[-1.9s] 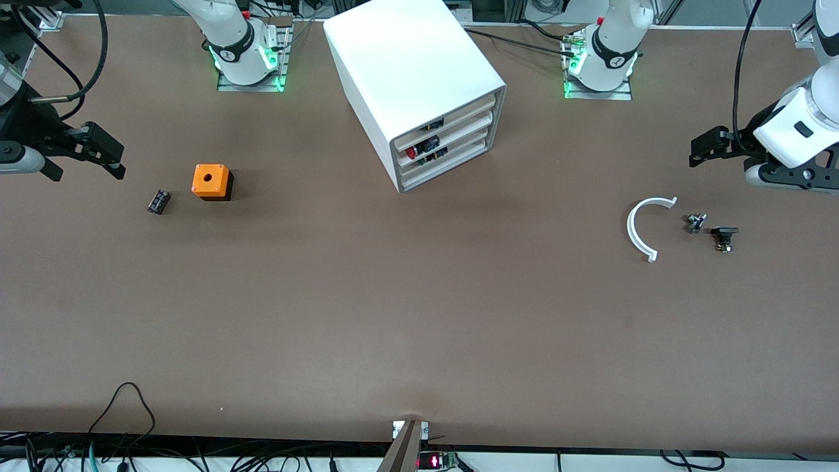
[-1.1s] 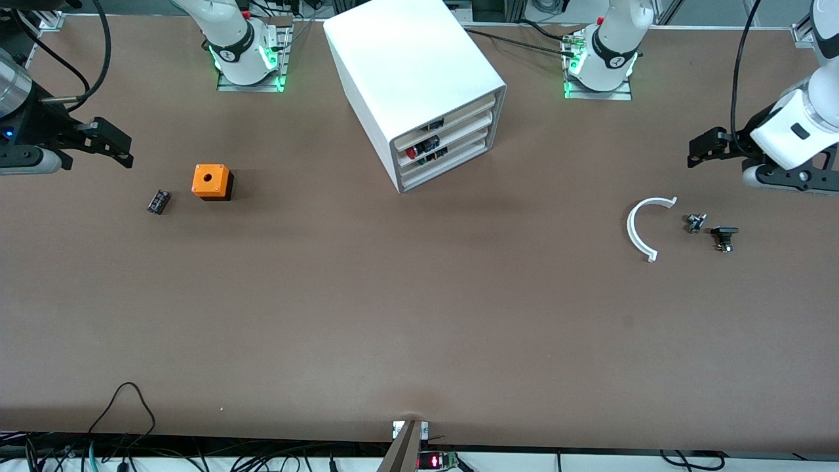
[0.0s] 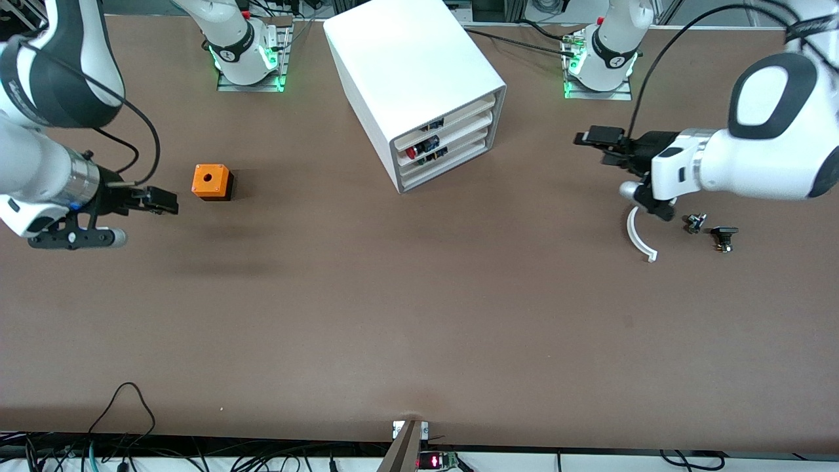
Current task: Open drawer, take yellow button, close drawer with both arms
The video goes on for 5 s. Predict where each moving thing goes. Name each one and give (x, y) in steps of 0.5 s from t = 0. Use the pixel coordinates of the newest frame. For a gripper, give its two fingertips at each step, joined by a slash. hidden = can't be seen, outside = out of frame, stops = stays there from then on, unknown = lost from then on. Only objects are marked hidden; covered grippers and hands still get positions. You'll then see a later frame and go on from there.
white drawer: (427, 87) (427, 87) (427, 87) (427, 87) (427, 87) (433, 96) (452, 130) (462, 148) stops
robot's left gripper: (575, 139)/(599, 158) (534, 138)/(540, 163) (488, 124)/(488, 139) (475, 113)/(474, 126) (463, 108)/(463, 116) (465, 116)/(465, 119) (498, 158)/(497, 161) (502, 171)/(502, 175) (516, 177)/(516, 194) (534, 175)/(539, 193) (546, 167)/(557, 184)
robot's right gripper: (128, 211)/(174, 210) (150, 230)/(192, 234) (194, 233)/(234, 245) (212, 232)/(251, 248) (233, 237)/(270, 259) (255, 243)/(288, 269) (305, 239)/(334, 271) (362, 227)/(384, 262) (422, 192)/(444, 227) (450, 177)/(472, 209) (460, 174)/(479, 201)

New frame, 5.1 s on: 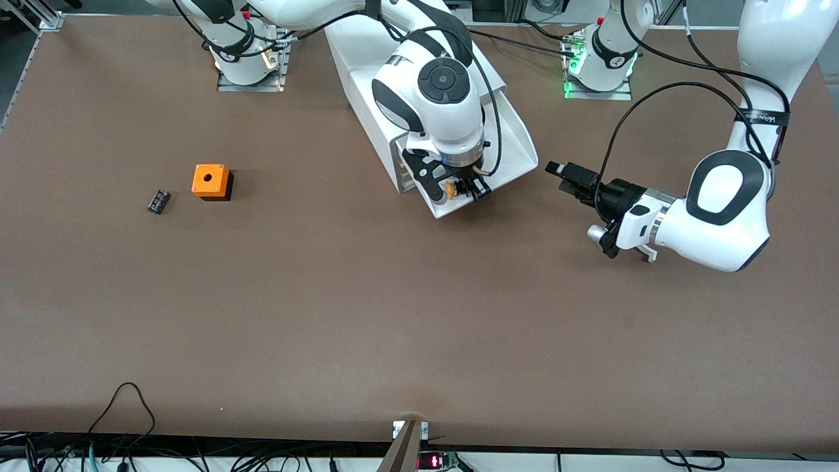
white drawer: (463, 149) (463, 149) (463, 149) (463, 149) (463, 149) (463, 149) (463, 149) (448, 126) (436, 104) (430, 92) (427, 87)
yellow push button: (465, 185) (464, 186) (420, 191) (311, 238) (228, 273) (189, 295) (204, 289) (211, 287) stops
robot's left gripper: (548, 166)/(560, 183) (546, 161)/(567, 177) (539, 156)/(576, 160) (550, 170)/(596, 169) (536, 208)/(578, 200) (487, 216)/(521, 201) (475, 206)/(508, 189) (458, 184)/(493, 169) (445, 162)/(480, 148) (438, 151)/(473, 138) (435, 146)/(470, 134)
robot's right gripper: (462, 177)/(478, 199) (466, 181)/(476, 195) (423, 185)/(436, 200) (312, 228)/(330, 237) (207, 268)/(227, 270) (186, 288)/(204, 288) (198, 285)/(214, 283) (206, 283)/(221, 281) (186, 287)/(220, 282) (148, 276)/(189, 269) (122, 243)/(167, 241)

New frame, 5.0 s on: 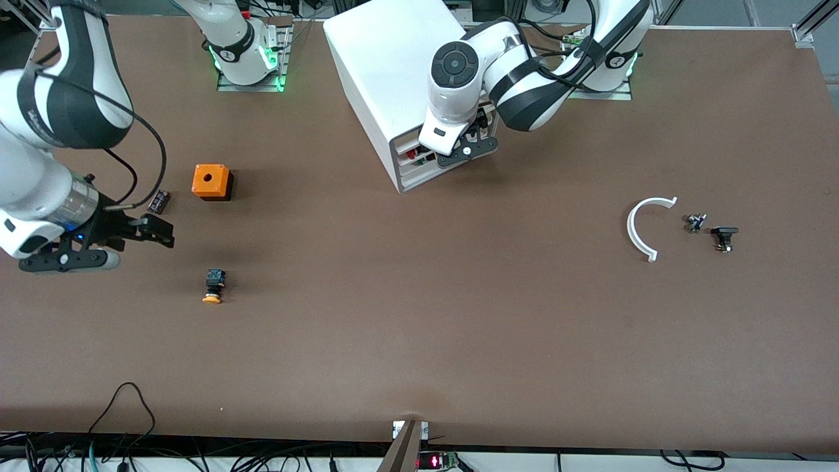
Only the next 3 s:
robot's left gripper: (435, 146)/(470, 134) (438, 146)/(473, 135) (484, 170)/(525, 167) (548, 198)/(593, 207) (639, 199)/(691, 215) (661, 182)/(713, 193) (672, 185)/(725, 192)
robot's right gripper: (123, 245)/(168, 242) (95, 204)/(144, 206) (64, 173)/(118, 176) (55, 155)/(110, 159) stops

